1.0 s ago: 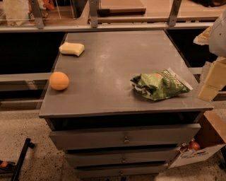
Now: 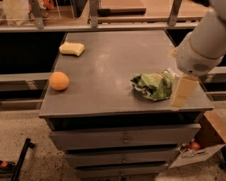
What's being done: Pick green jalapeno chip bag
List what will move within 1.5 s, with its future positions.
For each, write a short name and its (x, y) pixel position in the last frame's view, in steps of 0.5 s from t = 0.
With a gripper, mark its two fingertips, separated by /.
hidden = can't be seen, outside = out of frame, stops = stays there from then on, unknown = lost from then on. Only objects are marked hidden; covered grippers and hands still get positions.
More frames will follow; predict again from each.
robot gripper: (174, 109)/(169, 55) (163, 108)/(159, 60) (157, 104)/(154, 68) (156, 98)/(154, 71)

